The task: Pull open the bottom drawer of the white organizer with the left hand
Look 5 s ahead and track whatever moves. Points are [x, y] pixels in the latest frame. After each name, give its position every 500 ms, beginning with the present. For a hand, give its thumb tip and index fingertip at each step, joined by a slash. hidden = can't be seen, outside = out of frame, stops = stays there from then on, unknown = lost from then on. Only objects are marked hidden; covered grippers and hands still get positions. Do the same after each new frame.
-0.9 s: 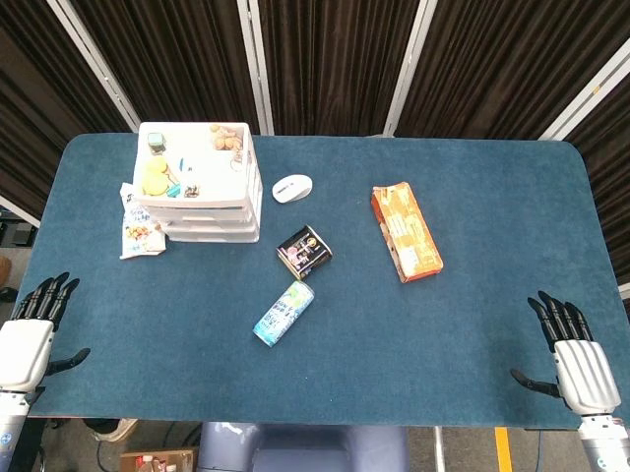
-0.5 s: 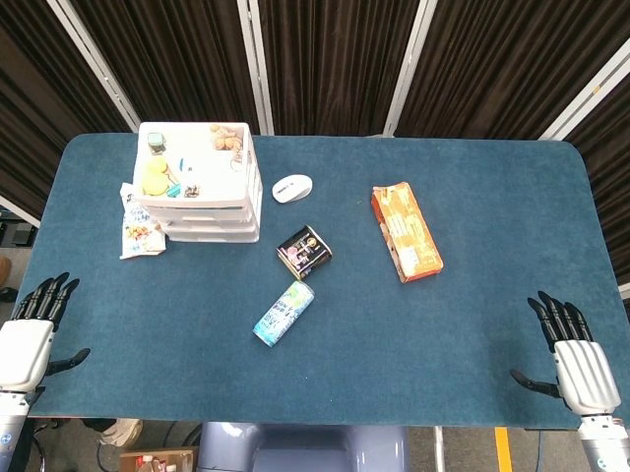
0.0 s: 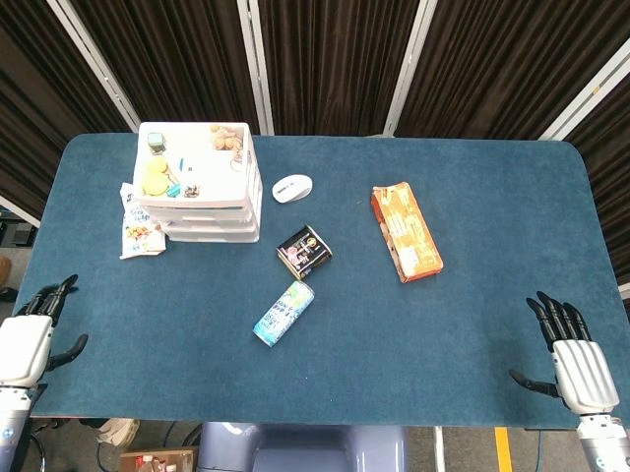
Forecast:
clear plastic drawer: [214, 212] [214, 212] [214, 212] [214, 212] [214, 212] [214, 212] [214, 212] [215, 214] [217, 220] [217, 227] [217, 229]
left robot hand: [86, 335]/[77, 275] [94, 300]/[93, 263] [144, 283]/[145, 257] [188, 266]/[190, 245] [206, 260]/[206, 242] [220, 258]/[220, 241] [227, 255]/[226, 239] [230, 255]/[229, 239] [231, 263]/[233, 248] [226, 278]/[229, 259] [215, 278]/[221, 254]

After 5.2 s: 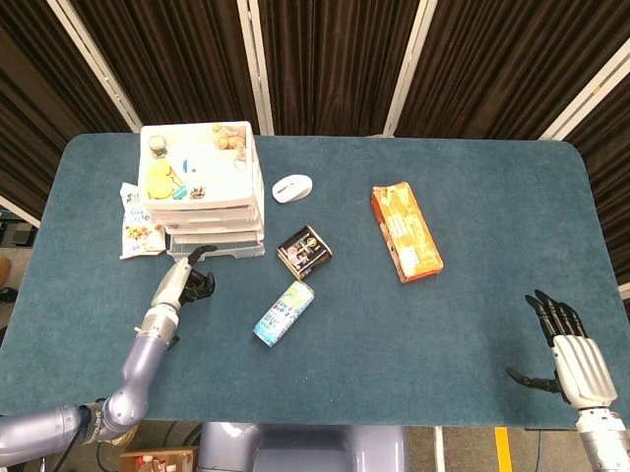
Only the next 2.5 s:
clear plastic drawer: [217, 229] [217, 229] [219, 237] [222, 254] [222, 259] [222, 260]
white marker with blue cap: hidden hidden hidden [214, 254] [215, 270] [216, 273]
left robot hand: [211, 273]/[217, 248] [206, 265]/[210, 248] [212, 276]/[219, 262] [210, 295]/[212, 268] [208, 311]/[202, 254] [153, 322]/[146, 253]

